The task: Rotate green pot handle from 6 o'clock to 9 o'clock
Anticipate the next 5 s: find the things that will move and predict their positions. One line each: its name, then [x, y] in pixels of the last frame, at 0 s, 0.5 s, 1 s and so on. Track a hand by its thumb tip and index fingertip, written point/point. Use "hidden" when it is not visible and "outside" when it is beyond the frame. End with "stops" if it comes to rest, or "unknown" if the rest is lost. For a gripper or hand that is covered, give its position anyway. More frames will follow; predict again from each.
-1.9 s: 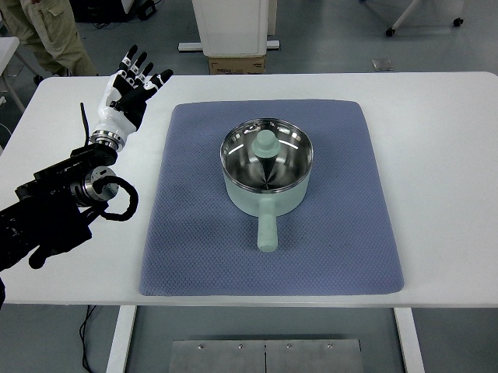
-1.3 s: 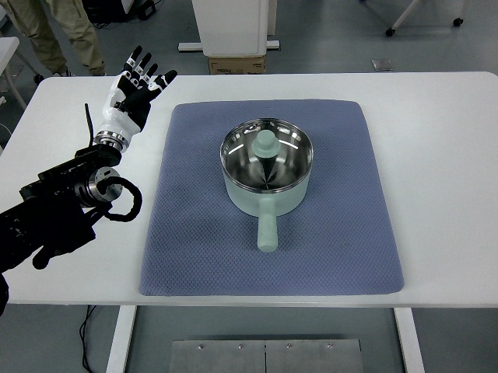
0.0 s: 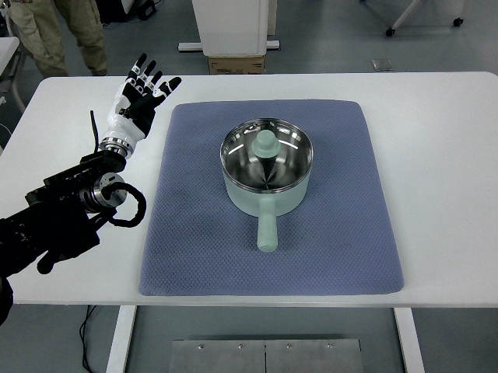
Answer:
black and white robot hand: [180, 80]/[145, 55] [178, 82]/[143, 57] [171, 75]/[135, 44] [151, 71]/[115, 34] [140, 47]/[108, 6] [149, 36]/[123, 0] [165, 34]/[145, 0] [181, 42]/[177, 0] [218, 91]/[248, 10] [233, 129]/[293, 58] [248, 167]/[338, 105]

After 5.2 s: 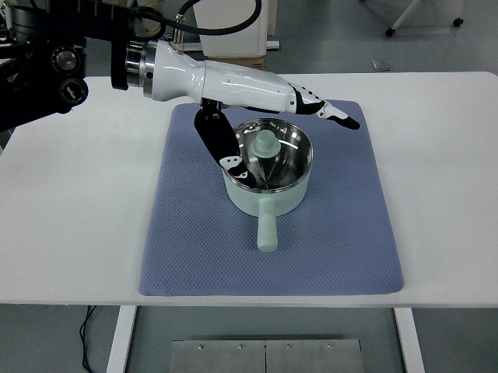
green pot with lid: [267, 172] [267, 172] [267, 172] [267, 172] [267, 172] [267, 172] [266, 172] [263, 171] [258, 171] [254, 170] [251, 168]
black and white robot hand: [254, 185]/[358, 127] [239, 211]/[341, 177] [220, 230]/[317, 219] [208, 246]/[300, 253] [210, 250]/[297, 265] [203, 251]/[286, 273] [197, 249]/[276, 274] [187, 238]/[263, 266] [170, 232]/[243, 263] [150, 227]/[222, 260] [132, 210]/[201, 245]

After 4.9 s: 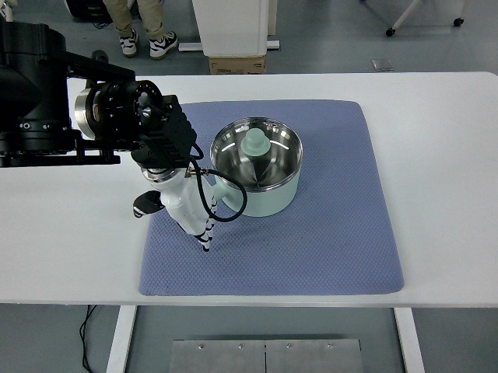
green pot with lid: [252, 169] [247, 165] [244, 162] [241, 159] stops
black and white robot hand: [136, 215]/[206, 250] [120, 198]/[188, 232] [109, 183]/[177, 217] [98, 168]/[166, 201] [114, 179]/[182, 212] [136, 195]/[206, 230] [159, 212]/[230, 248] [228, 237]/[323, 252] [280, 154]/[344, 117] [313, 52]/[336, 1] [284, 8]/[276, 0]

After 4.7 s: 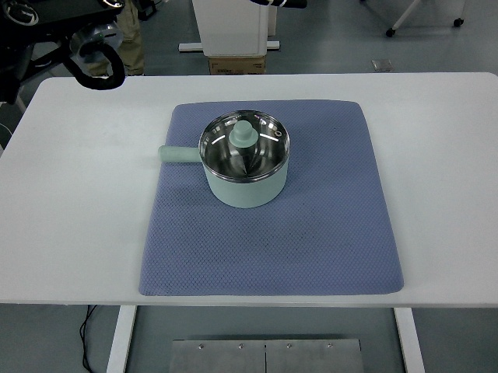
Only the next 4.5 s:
black and white robot hand: [305, 4]/[307, 0] [271, 10]/[257, 0] [232, 12]/[206, 0] [207, 25]/[174, 0] [195, 50]/[158, 17] [174, 70]/[137, 38] [165, 82]/[128, 51] [168, 91]/[132, 62] [181, 100]/[148, 72] [184, 99]/[149, 72]

